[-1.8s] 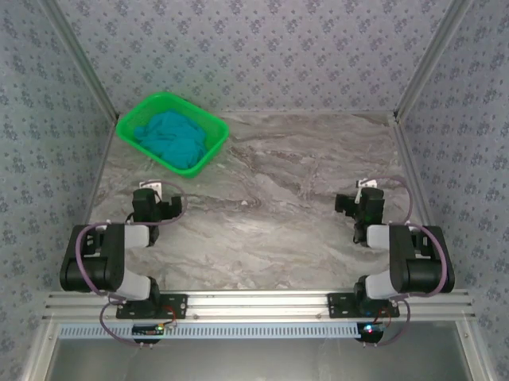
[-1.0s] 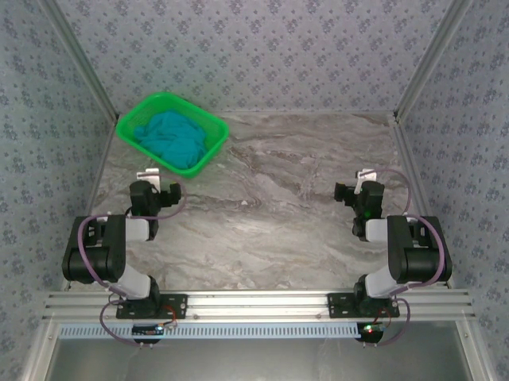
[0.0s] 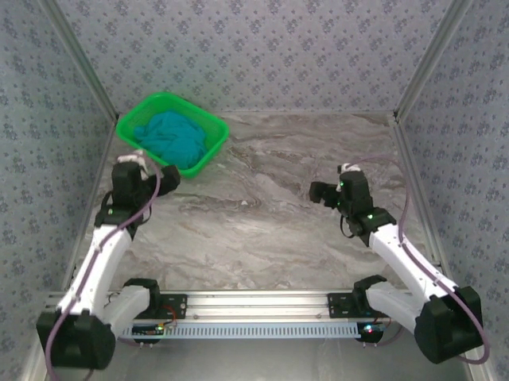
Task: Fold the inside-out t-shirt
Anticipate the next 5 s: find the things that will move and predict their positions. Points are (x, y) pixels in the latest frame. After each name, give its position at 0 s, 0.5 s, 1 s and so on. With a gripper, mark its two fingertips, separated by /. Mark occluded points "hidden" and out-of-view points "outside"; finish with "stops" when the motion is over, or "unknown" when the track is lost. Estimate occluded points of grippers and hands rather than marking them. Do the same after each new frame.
teal t-shirt: (173, 139) (173, 139) (173, 139) (179, 135) (212, 146) (255, 173) (271, 180) (288, 188) (300, 200) (307, 221) (310, 231)
robot's left gripper: (145, 179)/(173, 170) (198, 160)/(221, 165) (174, 137)/(198, 134) (191, 144)/(191, 144) (217, 86)/(218, 86) (259, 188)/(272, 195) (209, 208)/(229, 210) (239, 224)/(239, 224) (228, 153)/(233, 156) (224, 207)/(241, 211) (240, 203)/(258, 207)
robot's right gripper: (316, 186)/(344, 190) (311, 200)/(340, 200) (315, 206)/(344, 206) (316, 205)/(345, 204) (317, 198)/(346, 197) (319, 196)/(347, 198) (274, 224)/(289, 220) (297, 204)/(297, 204) (311, 149)/(311, 149) (295, 195)/(309, 195) (292, 214)/(302, 214)

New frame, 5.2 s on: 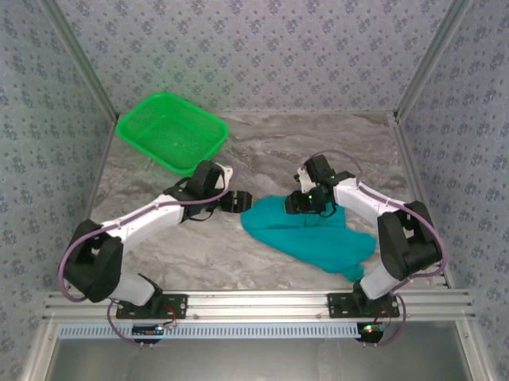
teal t-shirt: (309, 232) (309, 231) (308, 230) (309, 223) (311, 209) (310, 203) (313, 202) (313, 201) (300, 189) (289, 166) (300, 126)
robot's left gripper: (232, 199)/(250, 202) (218, 204)/(236, 205) (201, 200)/(219, 196) (230, 238)/(250, 241) (233, 187)/(233, 187) (251, 222)/(267, 227) (267, 213)/(284, 220) (276, 213)/(277, 213) (224, 148)/(224, 148) (220, 114)/(220, 114) (223, 82)/(223, 82)
robot's right gripper: (288, 210)/(300, 210) (291, 216)/(291, 216) (236, 237)/(244, 229) (327, 228)/(344, 232) (339, 202)/(339, 202) (332, 219)/(342, 221) (345, 208)/(361, 219) (354, 216)/(354, 216) (392, 161)/(393, 161) (372, 124)/(372, 124) (390, 95)/(390, 95)

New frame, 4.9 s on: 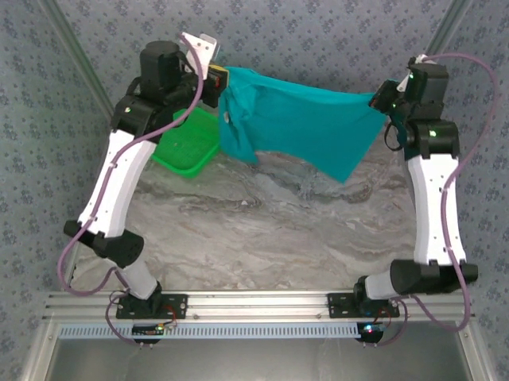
teal t-shirt: (301, 117) (298, 160) (287, 209) (289, 206) (289, 206) (289, 205) (289, 205) (289, 205) (289, 205) (290, 202) (290, 196)
robot's left gripper: (225, 73)/(226, 73) (204, 134)/(205, 135) (222, 130)/(222, 130) (247, 120)/(264, 122) (206, 191)/(223, 192) (206, 213)/(222, 211) (203, 220)/(218, 218) (197, 223)/(215, 221) (198, 231)/(215, 227) (198, 232)/(215, 229) (202, 233)/(213, 230)
robot's right gripper: (384, 89)/(385, 89) (400, 135)/(401, 136) (365, 145)/(366, 145) (357, 149)/(367, 154) (267, 161)/(277, 159) (260, 155)/(260, 155) (282, 128)/(283, 128) (299, 130)/(308, 132) (254, 139)/(262, 137) (273, 134)/(273, 134) (286, 106)/(292, 109)

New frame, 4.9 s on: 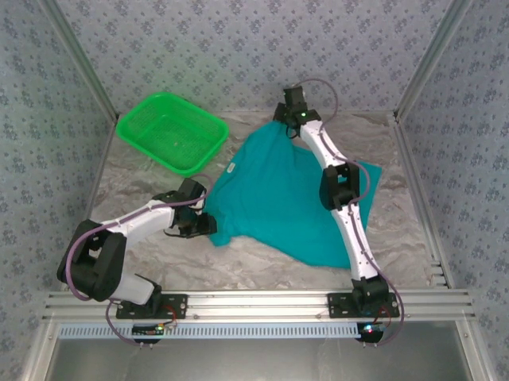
teal t-shirt: (290, 196) (289, 195) (287, 193) (286, 194) (284, 195) (292, 190) (298, 186) (295, 190) stops
robot's left gripper: (202, 233)/(213, 231) (205, 226)/(220, 222) (215, 231)/(215, 231) (183, 216)/(197, 213) (217, 191)/(231, 190) (236, 171)/(249, 170) (262, 151)/(274, 152) (265, 160)/(278, 165) (285, 221)/(294, 233) (298, 226)/(306, 240) (302, 227)/(309, 241)
robot's right gripper: (283, 113)/(284, 113) (301, 126)/(312, 130) (347, 198)/(360, 205) (335, 235)/(338, 237) (326, 215)/(332, 218) (338, 217)/(341, 219) (309, 242)/(313, 244) (328, 236)/(336, 242) (348, 236)/(354, 244) (343, 240)/(348, 247) (347, 244)/(347, 245)

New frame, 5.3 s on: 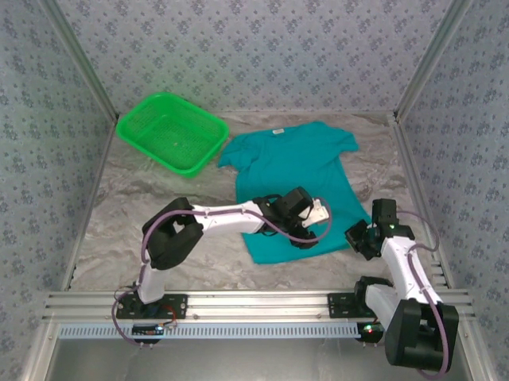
teal t-shirt: (295, 190) (295, 190) (295, 189) (294, 189) (293, 189) (283, 191) (262, 195) (261, 217) (268, 219) (287, 218) (301, 217)
robot's left gripper: (307, 226)/(314, 241) (317, 231)/(324, 248) (313, 217)/(313, 218) (309, 195)/(310, 195) (304, 191)/(304, 192) (278, 168)/(278, 168) (189, 180)/(190, 180) (195, 211)/(207, 209) (246, 219)/(258, 225) (249, 210)/(250, 210) (220, 214)/(224, 214)
robot's right gripper: (349, 241)/(349, 241) (350, 226)/(350, 227) (344, 219)/(347, 222) (300, 231)/(312, 232) (294, 225)/(308, 223) (294, 214)/(294, 214) (341, 182)/(342, 182) (318, 218)/(321, 217) (280, 226)/(292, 220) (298, 207)/(299, 207) (326, 217)/(326, 217)

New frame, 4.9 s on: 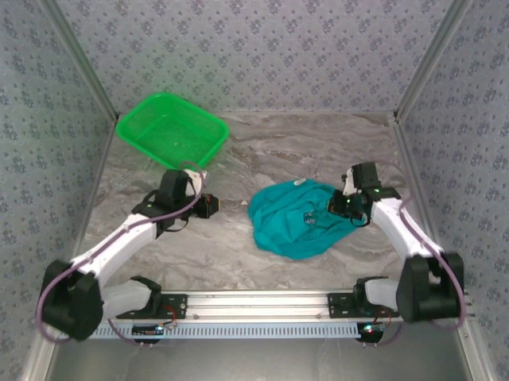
teal t-shirt: (301, 217) (297, 217) (300, 218) (292, 227) (287, 230) (280, 229) (273, 216) (273, 221) (273, 225) (274, 227) (276, 218)
robot's left gripper: (219, 203)/(220, 203) (272, 212)/(284, 220) (291, 209)/(291, 209) (276, 229)/(277, 229) (274, 218)/(274, 218) (268, 215)/(268, 215) (221, 215)/(221, 215) (234, 219)/(244, 220) (254, 227)/(263, 230) (256, 210)/(269, 214) (265, 194)/(266, 194)
robot's right gripper: (330, 208)/(330, 208) (318, 202)/(318, 202) (330, 188)/(331, 188) (326, 194)/(330, 195) (309, 208)/(322, 209) (292, 213)/(292, 213) (323, 200)/(323, 200) (316, 208)/(326, 208) (292, 220)/(301, 219) (289, 220)/(293, 219) (294, 191)/(294, 191)

